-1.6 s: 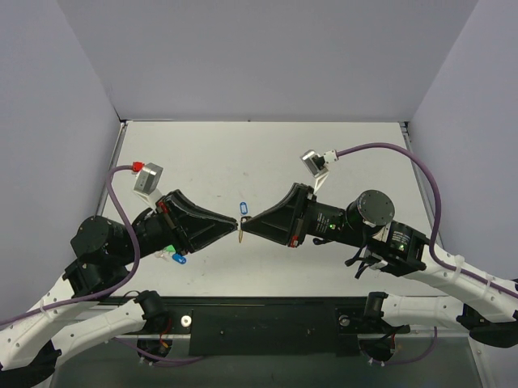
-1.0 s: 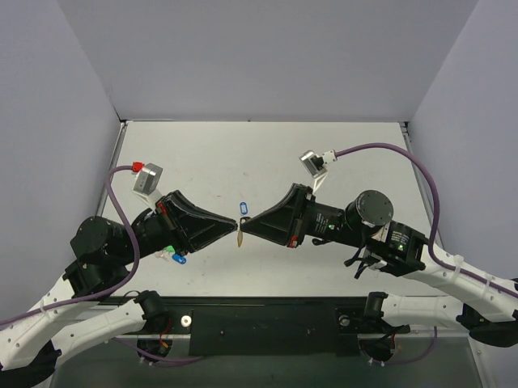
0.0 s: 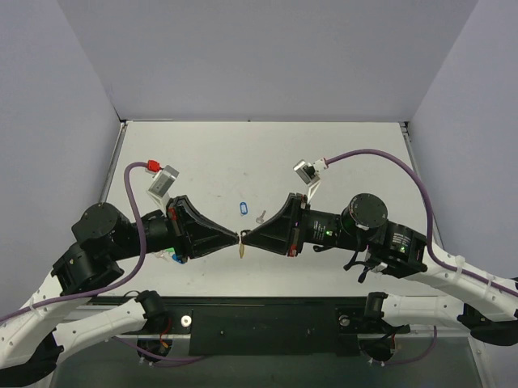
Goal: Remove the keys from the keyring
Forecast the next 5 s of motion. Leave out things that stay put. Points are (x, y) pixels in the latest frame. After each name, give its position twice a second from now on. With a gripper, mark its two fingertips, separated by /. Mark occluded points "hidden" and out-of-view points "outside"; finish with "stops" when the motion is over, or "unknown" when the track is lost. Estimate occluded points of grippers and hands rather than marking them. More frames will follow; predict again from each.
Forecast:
yellow key tag: (241, 251) (240, 258) (240, 267) (237, 273) (235, 272) (235, 263) (236, 254) stops
thin metal keyring: (240, 238) (239, 245) (239, 254) (237, 262) (235, 260) (235, 252) (234, 243) (233, 241) stops
silver key: (249, 237) (248, 245) (247, 254) (245, 263) (243, 261) (244, 253) (244, 243) (244, 242) stops
robot's left gripper: (238, 238)/(238, 238) (239, 247)/(239, 247) (237, 255)/(237, 255) (235, 264)/(235, 264) (234, 261)/(234, 261) (227, 241)/(229, 251) (223, 232)/(222, 240) (228, 228)/(227, 235) (231, 230)/(230, 234) stops
robot's right gripper: (242, 237)/(243, 236) (242, 246)/(243, 245) (239, 256)/(240, 255) (237, 267)/(238, 265) (235, 264)/(236, 262) (233, 256)/(234, 254) (237, 244)/(237, 242) stops

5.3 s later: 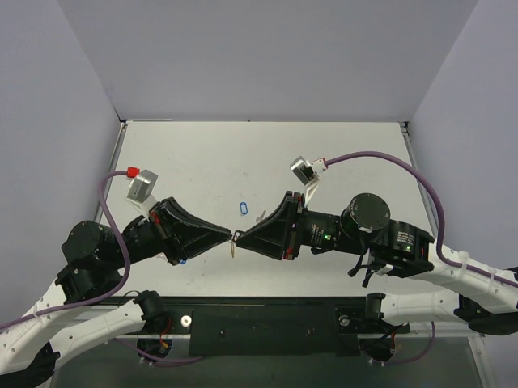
yellow key tag: (232, 250) (232, 248) (233, 250) (235, 251) (236, 253) (238, 259) (234, 262) (227, 259) (230, 251) (235, 245) (233, 244)
thin metal keyring: (233, 237) (232, 236) (233, 238) (235, 240) (236, 242) (239, 247) (237, 251) (230, 248) (231, 241) (235, 235) (232, 233)
silver key: (242, 238) (242, 238) (243, 240) (244, 242) (245, 244) (247, 249) (245, 254) (239, 253) (240, 245) (245, 239) (243, 237)
robot's left gripper: (230, 232)/(230, 232) (229, 232)/(229, 232) (231, 236)/(231, 236) (233, 237)/(233, 237) (236, 240)/(236, 240) (239, 246)/(239, 246) (240, 248)/(240, 248) (237, 233)/(238, 243) (192, 221)/(192, 231) (212, 222)/(213, 232) (222, 223)/(221, 231)
robot's right gripper: (236, 241)/(237, 238) (236, 239)/(236, 238) (236, 241)/(237, 240) (236, 243)/(237, 241) (237, 246)/(237, 244) (237, 252)/(238, 251) (238, 256)/(238, 254) (231, 254)/(232, 253) (233, 246)/(234, 245) (240, 241)/(241, 239) (236, 238)/(236, 236)

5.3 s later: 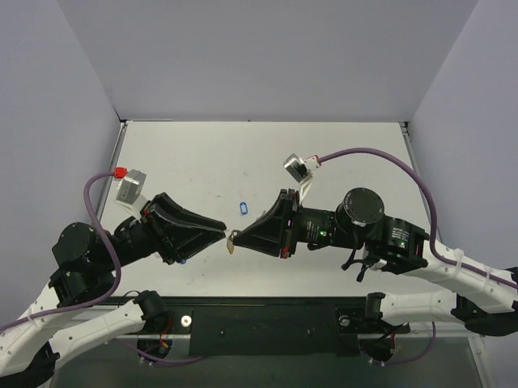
yellow key tag: (230, 246) (228, 246) (229, 250) (228, 258) (232, 264) (237, 266) hidden (228, 247) (226, 245) (219, 249) (222, 250)
thin metal keyring: (229, 234) (230, 235) (230, 238) (231, 247) (235, 253) (241, 257) hidden (229, 241) stops
silver key: (240, 238) (238, 238) (238, 242) (240, 250) (244, 256) (252, 266) (244, 259) (241, 255) (238, 255) stops
robot's left gripper: (226, 224)/(225, 230) (229, 228)/(229, 228) (229, 232)/(229, 232) (232, 243)/(232, 243) (239, 250)/(239, 250) (247, 254)/(247, 254) (249, 246)/(248, 261) (219, 228)/(219, 246) (223, 228)/(224, 237) (223, 229)/(223, 237) (227, 233)/(227, 238)
robot's right gripper: (233, 239)/(233, 237) (231, 239)/(232, 238) (231, 242)/(232, 240) (233, 251)/(233, 249) (235, 257)/(236, 256) (239, 264)/(239, 262) (231, 255)/(232, 253) (230, 251)/(231, 250) (224, 252)/(225, 250) stops

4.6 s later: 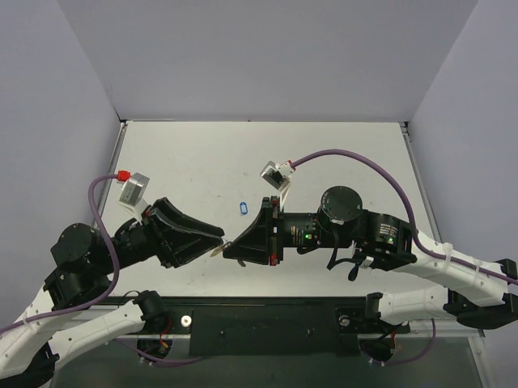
yellow key tag: (219, 250) (223, 251) (223, 257) (224, 264) (226, 273) (226, 278) (226, 274) (224, 269) (220, 261) (215, 251) (214, 248)
thin metal keyring: (226, 242) (227, 242) (228, 247) (230, 256) (231, 267) (229, 271) (225, 270) (223, 263) (220, 252) (217, 242) (215, 239)
silver key: (236, 257) (236, 257) (237, 260) (239, 268) (243, 278) (242, 282) (239, 280) (238, 274) (233, 265) (229, 257) (228, 255)
robot's left gripper: (224, 230)/(223, 237) (227, 233)/(227, 238) (228, 239)/(228, 239) (231, 250)/(231, 250) (234, 264)/(234, 264) (231, 272)/(231, 272) (230, 264)/(229, 283) (217, 243)/(222, 263) (211, 230)/(213, 246) (211, 227)/(208, 240) (212, 228)/(208, 238)
robot's right gripper: (223, 253)/(223, 252) (222, 253)/(223, 252) (223, 254)/(224, 252) (225, 263)/(226, 261) (229, 276)/(230, 274) (228, 284)/(229, 282) (224, 280)/(225, 278) (226, 276)/(226, 274) (220, 263)/(221, 261) (215, 253)/(216, 251) (213, 251)/(214, 249)

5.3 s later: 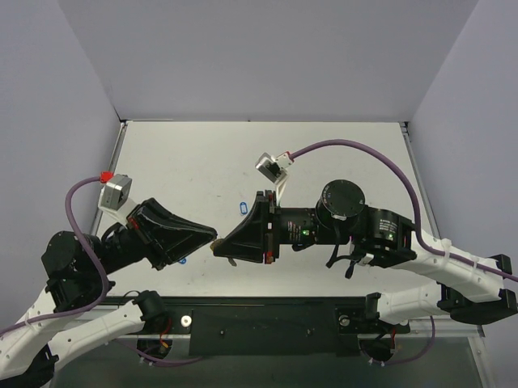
yellow key tag: (215, 246) (219, 251) (221, 255) (224, 259) (225, 260) (221, 258) (229, 237) (237, 212) (240, 195) (241, 189) (237, 193)
thin metal keyring: (217, 238) (222, 242) (226, 247) (229, 252) (230, 254) (228, 246) (232, 229) (241, 206) (243, 186) (243, 180) (240, 185)
silver key: (227, 255) (231, 259) (235, 263) (239, 267) (240, 268) (238, 262) (241, 245) (248, 221) (251, 202) (251, 194) (248, 199)
robot's left gripper: (216, 230)/(216, 231) (221, 235)/(221, 235) (225, 243)/(225, 243) (229, 249)/(229, 249) (232, 253)/(232, 253) (229, 237)/(228, 258) (216, 228)/(215, 244) (214, 211)/(217, 219) (230, 190)/(244, 196) (207, 169)/(220, 171) (227, 169)/(233, 169)
robot's right gripper: (213, 251)/(214, 249) (216, 253)/(217, 252) (221, 258)/(222, 257) (225, 262)/(226, 260) (227, 266)/(228, 264) (224, 257)/(225, 255) (222, 251)/(223, 249) (243, 209)/(244, 208) (240, 186)/(239, 187) (241, 188)/(240, 189) (237, 193)/(237, 193)

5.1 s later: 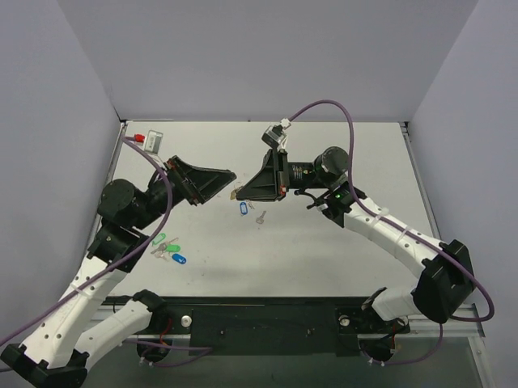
yellow key tag: (236, 194) (237, 198) (236, 196) (236, 196) (237, 199) (240, 208) (241, 215) (245, 227) (250, 236) (244, 227) (229, 222)
thin metal keyring: (239, 186) (239, 188) (240, 188) (241, 188) (242, 191) (245, 199) (245, 206) (247, 216) (247, 224) (239, 217) (227, 217)
silver key: (248, 200) (249, 203) (249, 202) (250, 202) (251, 204) (254, 211) (256, 215) (258, 210) (270, 195) (300, 193) (313, 207)
robot's left gripper: (230, 172)/(234, 173) (229, 177)/(232, 179) (235, 178)/(237, 179) (238, 182)/(239, 182) (240, 185)/(240, 185) (244, 197)/(244, 197) (244, 205)/(244, 205) (245, 212)/(245, 212) (248, 225)/(248, 225) (238, 213)/(238, 213) (226, 217)/(226, 217)
robot's right gripper: (237, 195)/(237, 196) (238, 198)/(238, 198) (239, 197)/(238, 197) (239, 196)/(238, 196) (240, 198)/(240, 198) (244, 209)/(244, 209) (245, 213)/(246, 213) (248, 214)/(248, 214) (258, 180)/(258, 180) (297, 182)/(299, 183) (309, 202)/(311, 203)

